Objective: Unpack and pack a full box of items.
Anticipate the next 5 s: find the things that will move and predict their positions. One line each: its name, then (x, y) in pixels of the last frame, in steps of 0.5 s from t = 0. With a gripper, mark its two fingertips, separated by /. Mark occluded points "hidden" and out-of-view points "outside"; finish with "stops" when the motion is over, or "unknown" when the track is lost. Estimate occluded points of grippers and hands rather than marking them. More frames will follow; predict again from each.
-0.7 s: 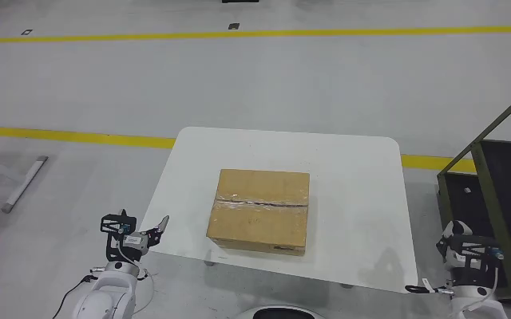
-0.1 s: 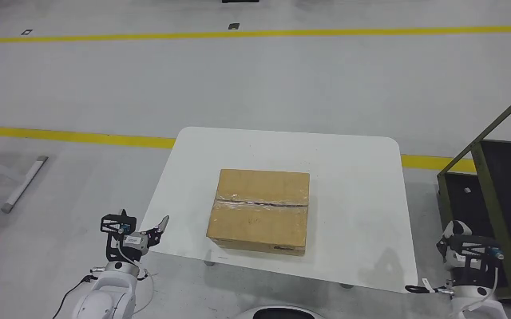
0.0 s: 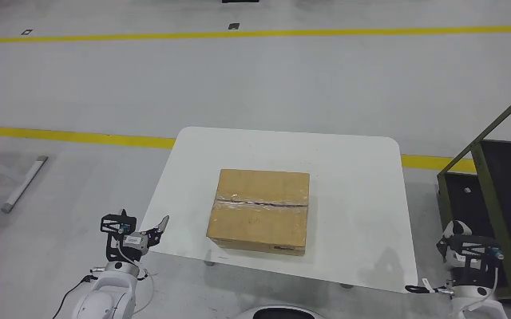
brown cardboard box: (259, 211) (262, 211) (265, 210) (267, 209) (270, 209) stops
clear packing tape strip: (262, 204) (264, 204) (267, 203) (269, 202) (272, 202) stops
robot's right gripper: (449, 221)/(450, 221) (449, 221)/(450, 221) (449, 221)/(450, 221) (449, 221)/(450, 221) (449, 221)/(450, 221) (449, 221)/(450, 221) (399, 216)/(400, 216) (362, 217)/(362, 217) (344, 203)/(345, 203) (321, 202)/(327, 201) (309, 206)/(320, 203)

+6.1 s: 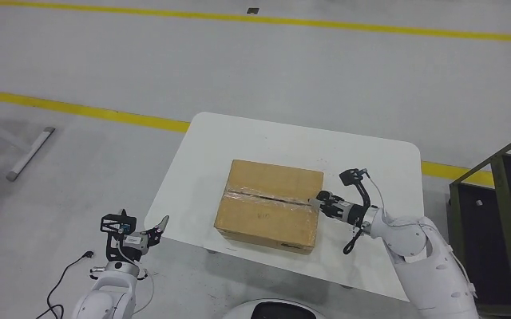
clear packing tape strip: (271, 199) (271, 199) (270, 198) (269, 197) (267, 197) (263, 192) (259, 190) (255, 187) (253, 184) (250, 182) (248, 181)
robot's left gripper: (120, 212)/(170, 218) (120, 212)/(170, 218) (120, 212)/(170, 218) (120, 212)/(170, 218) (120, 212)/(170, 218) (123, 210)/(172, 217) (131, 206)/(181, 215) (152, 200)/(200, 214) (172, 198)/(217, 219) (195, 201)/(236, 227) (209, 202)/(248, 228)
robot's right gripper: (306, 202)/(319, 199) (301, 206)/(309, 203) (305, 196)/(306, 196) (298, 192)/(298, 191) (298, 190)/(298, 190) (285, 177)/(285, 177) (276, 174)/(276, 174) (269, 169)/(269, 169) (259, 160)/(260, 159) (253, 158)/(253, 157) (250, 156)/(250, 155)

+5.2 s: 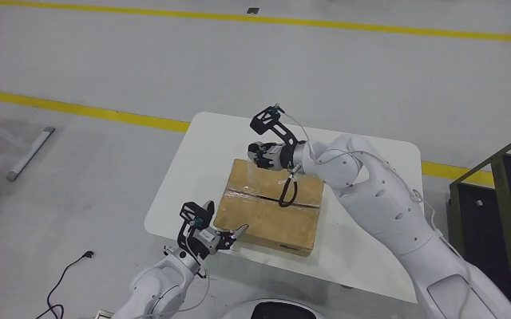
clear packing tape strip: (248, 180) (247, 180) (247, 180) (247, 180) (248, 179) (248, 179) (250, 187) (237, 179) (224, 171) (213, 167) (205, 170)
robot's left gripper: (209, 202)/(249, 228) (229, 199)/(267, 222) (235, 192)/(274, 212) (233, 190)/(273, 206) (248, 190)/(262, 195) (254, 192)/(254, 192) (252, 193)/(252, 193) (253, 196)/(253, 196) (236, 181)/(237, 181) (208, 166)/(209, 166) (187, 164)/(188, 164)
robot's right gripper: (248, 156)/(248, 156) (245, 155)/(246, 155) (245, 156)/(245, 156) (247, 156)/(247, 156) (248, 156)/(248, 155) (248, 156)/(248, 155) (252, 148)/(265, 142) (259, 144)/(266, 142) (270, 163)/(270, 163) (271, 183)/(271, 183) (271, 187)/(271, 187)

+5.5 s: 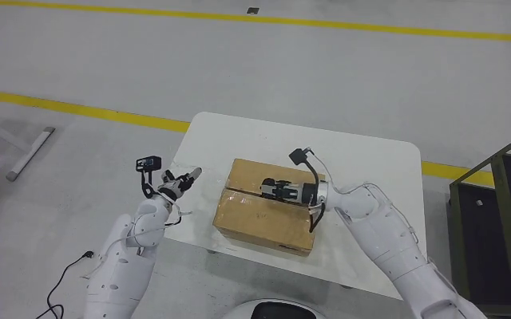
clear packing tape strip: (197, 172) (198, 176) (199, 178) (201, 179) (206, 182) (206, 184) (203, 187) stops
robot's left gripper: (170, 176)/(202, 170) (153, 178)/(193, 178) (151, 175)/(192, 178) (153, 176)/(192, 178) (152, 176)/(189, 179) (139, 173)/(179, 177) (177, 174)/(219, 194) (188, 176)/(229, 198) (192, 177)/(232, 200) (233, 171)/(267, 208) (234, 167)/(265, 205)
robot's right gripper: (259, 189)/(260, 189) (258, 190)/(258, 190) (260, 191)/(260, 191) (242, 187)/(242, 187) (242, 189)/(242, 189) (242, 182)/(243, 182) (264, 160)/(264, 159) (282, 161)/(282, 161) (324, 160)/(325, 160) (352, 191)/(352, 191) (341, 187)/(341, 187)

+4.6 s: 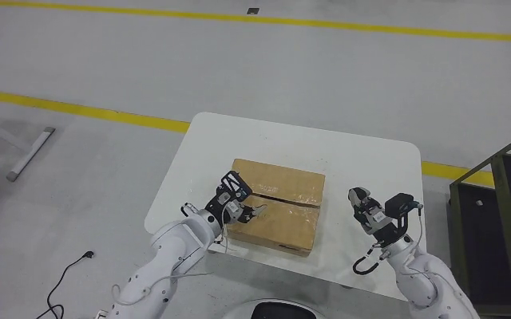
robot's left gripper: (233, 171)/(267, 208) (240, 163)/(266, 202) (257, 163)/(272, 203) (254, 156)/(269, 193) (272, 170)/(273, 174) (276, 179)/(277, 181) (262, 126)/(282, 162) (255, 122)/(277, 156) (245, 129)/(270, 164) (252, 161)/(266, 210) (240, 167)/(256, 215)
robot's right gripper: (348, 190)/(348, 190) (342, 187)/(343, 187) (346, 188)/(346, 188) (346, 188)/(346, 188) (352, 182)/(352, 182) (363, 181)/(363, 181) (369, 176)/(369, 176) (339, 158)/(339, 158) (311, 159)/(311, 158) (316, 170)/(316, 170) (312, 216)/(320, 204)

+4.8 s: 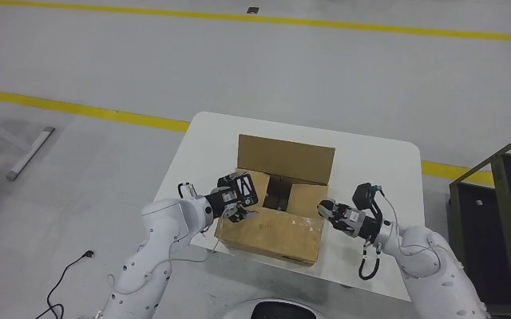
brown cardboard box: (275, 204) (275, 204) (275, 204) (274, 205) (273, 207) (273, 207) (273, 199) (273, 192) (275, 194) (275, 195) (276, 205)
robot's left gripper: (240, 167)/(256, 215) (240, 167)/(256, 215) (240, 167)/(256, 215) (240, 167)/(256, 215) (240, 167)/(256, 215) (240, 167)/(256, 215) (237, 162)/(256, 210) (219, 152)/(245, 199) (239, 170)/(256, 217) (248, 184)/(256, 235) (246, 197)/(253, 247)
robot's right gripper: (316, 207)/(316, 207) (311, 224)/(327, 201) (313, 234)/(324, 213) (310, 234)/(318, 217) (303, 240)/(306, 230) (296, 251)/(298, 240) (293, 231)/(293, 231) (304, 229)/(305, 229) (303, 234)/(304, 232) (327, 239)/(338, 201) (295, 247)/(300, 224)

